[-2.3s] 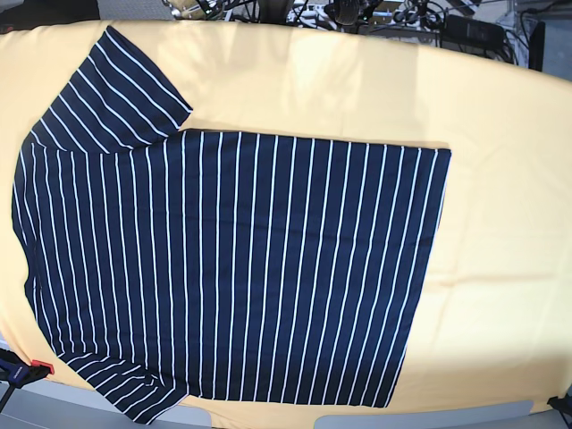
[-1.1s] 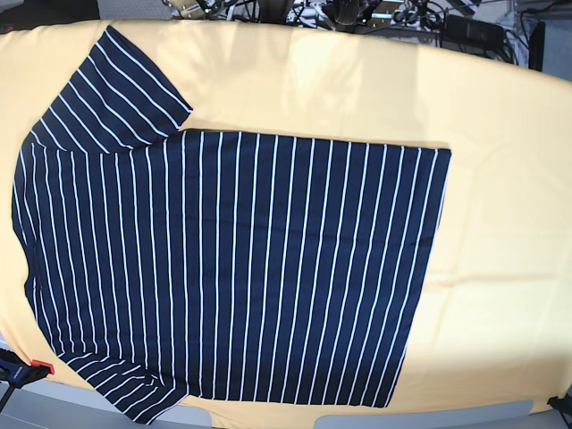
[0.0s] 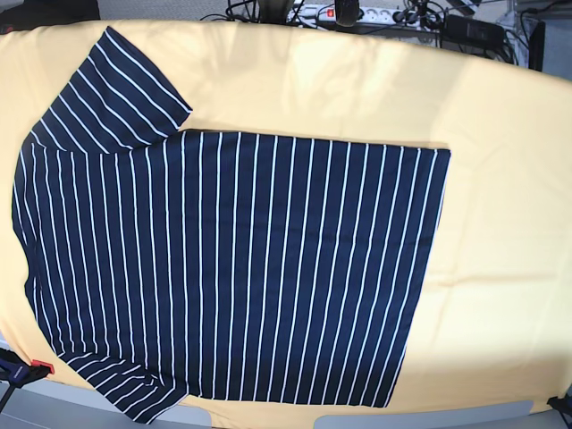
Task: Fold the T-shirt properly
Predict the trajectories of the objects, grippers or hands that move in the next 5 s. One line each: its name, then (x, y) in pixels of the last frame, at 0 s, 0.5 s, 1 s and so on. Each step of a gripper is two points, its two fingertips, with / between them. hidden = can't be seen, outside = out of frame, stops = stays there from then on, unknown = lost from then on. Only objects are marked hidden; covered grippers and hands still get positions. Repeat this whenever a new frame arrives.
navy white-striped T-shirt: (214, 248) (214, 248) (214, 248) (214, 248) (214, 249) (213, 250) (213, 250) (212, 251) (212, 251) (214, 242) (216, 233)
robot's left gripper: outside (416, 14)/(415, 14) (462, 130)/(461, 130) (459, 165)/(451, 130) (434, 178)/(432, 144) (419, 182)/(417, 165) (424, 174)/(423, 171) (425, 174)/(424, 171) (425, 174)/(424, 171) (438, 183)/(437, 180) (446, 154)/(446, 151)
robot's right gripper: outside (121, 8)/(119, 9) (62, 103)/(60, 103) (73, 118)/(71, 119) (73, 118)/(71, 119) (82, 113)/(74, 117) (58, 124)/(34, 140) (50, 131)/(28, 145) (56, 134)/(47, 140) (47, 142)/(45, 143) (57, 123)/(55, 124)

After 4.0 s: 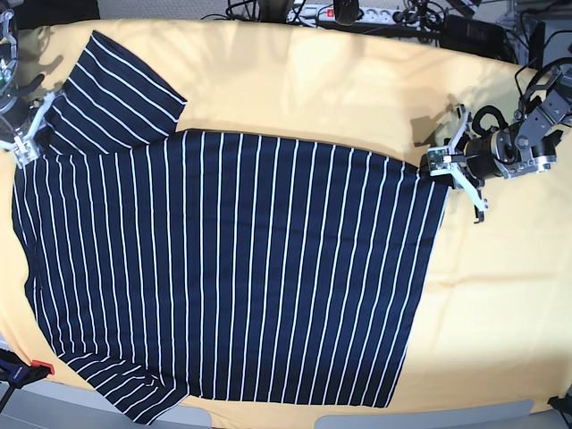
navy white-striped T-shirt: (212, 251) (214, 242) (216, 233) (218, 221) (220, 201) (220, 190) (214, 199) (211, 210) (208, 219) (207, 227) (207, 229)
robot's left gripper: (425, 174)/(424, 171) (438, 183)/(437, 180) (446, 154)/(446, 151) (447, 134)/(447, 131) (456, 116)/(456, 113) (453, 87)/(454, 84) (440, 117)/(441, 113) (429, 175)/(429, 172) (421, 193)/(420, 190) (416, 222)/(416, 219) (431, 232)/(430, 229)
robot's right gripper: (56, 134)/(47, 140) (47, 142)/(45, 143) (57, 123)/(55, 124) (28, 93)/(26, 94) (18, 79)/(16, 81) (15, 69)/(13, 71) (12, 117)/(10, 119) (31, 143)/(29, 145) (23, 165)/(21, 166) (24, 167)/(22, 168) (24, 173)/(23, 174)

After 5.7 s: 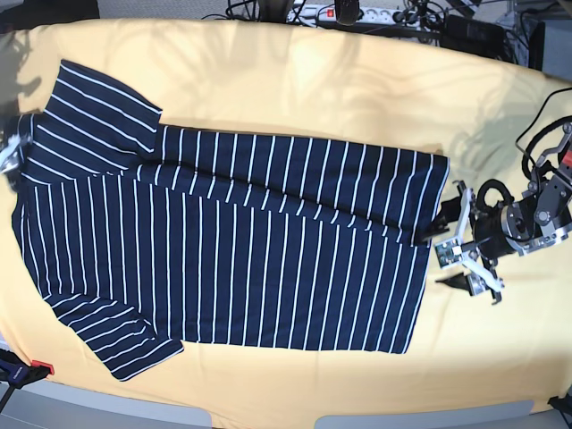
navy white-striped T-shirt: (206, 230) (206, 230) (206, 230) (209, 233) (211, 237) stops
robot's left gripper: (438, 286)/(424, 247) (438, 255)/(429, 215) (437, 255)/(428, 215) (438, 255)/(429, 215) (437, 255)/(428, 215) (436, 255)/(427, 215) (436, 255)/(427, 215) (436, 255)/(427, 215) (444, 251)/(439, 210) (429, 194)/(431, 153) (425, 175)/(430, 137)
robot's right gripper: (18, 195)/outside (84, 115)/(62, 136) (103, 83)/(80, 100) (111, 85)/(108, 88) (94, 143)/(91, 146) (109, 204)/(107, 206) (104, 246)/(102, 248) (101, 263)/(98, 264) (96, 236)/(70, 259) (97, 208)/(74, 243) (42, 204)/(12, 227)

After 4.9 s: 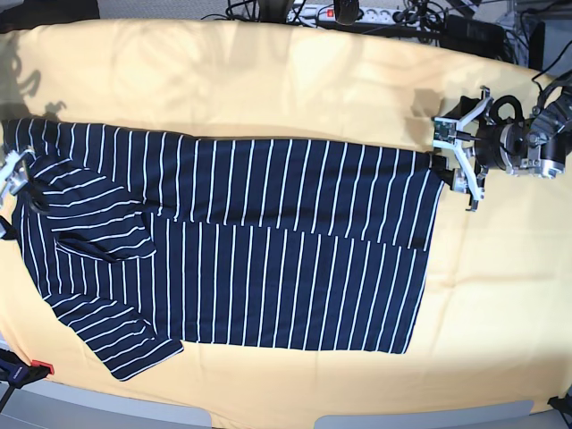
navy white-striped T-shirt: (211, 240) (211, 240) (211, 240) (211, 241) (210, 242) (210, 242) (210, 243) (211, 244) (213, 233) (218, 207) (219, 181)
robot's left gripper: (430, 174)/(435, 136) (419, 190)/(423, 152) (424, 174)/(424, 172) (432, 192)/(432, 190) (429, 196)/(429, 195) (429, 196)/(429, 195) (426, 196)/(427, 194) (434, 195)/(434, 194) (452, 189)/(452, 187) (456, 137)/(456, 136) (463, 94)/(463, 92)
robot's right gripper: (49, 213)/(20, 238) (46, 177)/(17, 199) (44, 164)/(15, 185) (32, 118)/(5, 143) (27, 109)/(1, 135) (28, 111)/(3, 139) (38, 128)/(17, 151) (20, 129)/(18, 131) (19, 120)/(17, 123) (14, 83)/(12, 85) (4, 47)/(2, 50)

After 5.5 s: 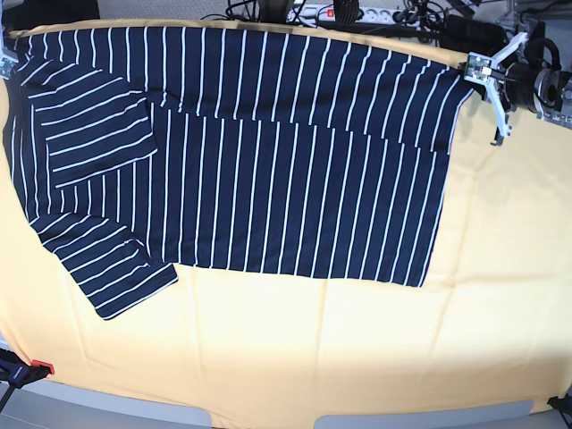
navy white-striped T-shirt: (220, 156) (220, 154) (220, 153) (220, 153) (220, 153) (220, 153) (220, 153) (220, 153) (220, 153) (222, 157) (228, 168)
robot's left gripper: (460, 75)/(460, 73) (475, 110)/(480, 75) (481, 168)/(481, 127) (498, 276)/(475, 259) (430, 276)/(411, 275) (389, 263)/(388, 263) (389, 262)/(389, 262) (389, 261)/(388, 261) (389, 262)/(388, 262) (389, 263)/(389, 263) (406, 290)/(405, 289)
robot's right gripper: (3, 38)/(1, 41) (8, 21)/outside outside outside outside outside (21, 241)/outside (51, 259)/(35, 252) (66, 258)/(47, 253) (48, 264)/(47, 264) (47, 270)/(46, 269)

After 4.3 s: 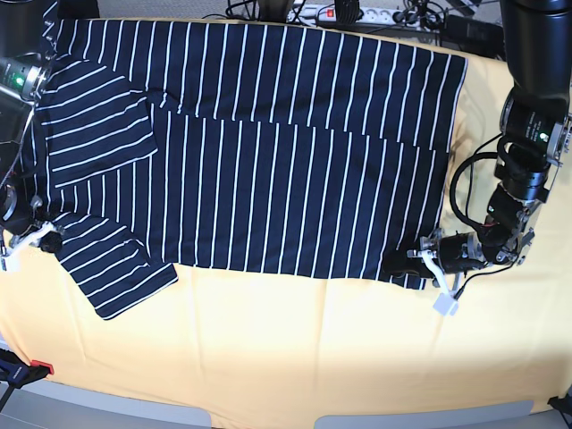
navy white-striped T-shirt: (220, 153) (226, 164) (231, 175) (228, 181) (226, 180) (227, 170) (227, 161) (228, 155) (227, 147) stops
robot's left gripper: (389, 262)/(388, 262) (400, 281)/(399, 281) (409, 299)/(408, 298) (385, 301)/(384, 301) (364, 288)/(363, 287) (380, 244)/(380, 244) (409, 243)/(409, 243) (415, 236)/(415, 235) (424, 207)/(424, 207) (438, 200)/(428, 188) (429, 182)/(417, 170)
robot's right gripper: (58, 257)/(56, 257) (46, 264)/(44, 264) (57, 280)/(55, 280) (61, 291)/(60, 291) (54, 278)/(53, 278) (57, 255)/(55, 255) (49, 252)/(48, 252) (46, 241)/(45, 241) (48, 213)/(46, 214) (47, 207)/(38, 210) (49, 245)/(31, 250)

